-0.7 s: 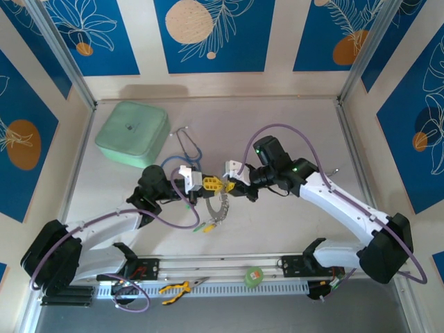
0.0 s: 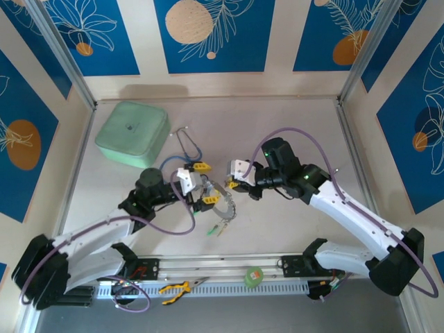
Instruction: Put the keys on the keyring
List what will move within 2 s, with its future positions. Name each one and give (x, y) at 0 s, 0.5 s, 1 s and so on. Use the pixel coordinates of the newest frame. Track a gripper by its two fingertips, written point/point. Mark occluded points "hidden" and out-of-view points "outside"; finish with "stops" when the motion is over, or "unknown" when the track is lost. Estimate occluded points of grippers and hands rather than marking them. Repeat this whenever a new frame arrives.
large metal keyring with keys: (221, 203) (184, 204) (205, 202) (217, 202) (218, 202)
robot's left gripper: (212, 171)/(219, 195) (124, 150)/(155, 154) (128, 154)/(158, 155) (126, 159)/(155, 158) (119, 168)/(145, 166)
robot's right gripper: (230, 183)/(230, 183) (189, 185)/(189, 184) (228, 193)/(228, 193) (264, 195)/(266, 185) (279, 169)/(289, 166)

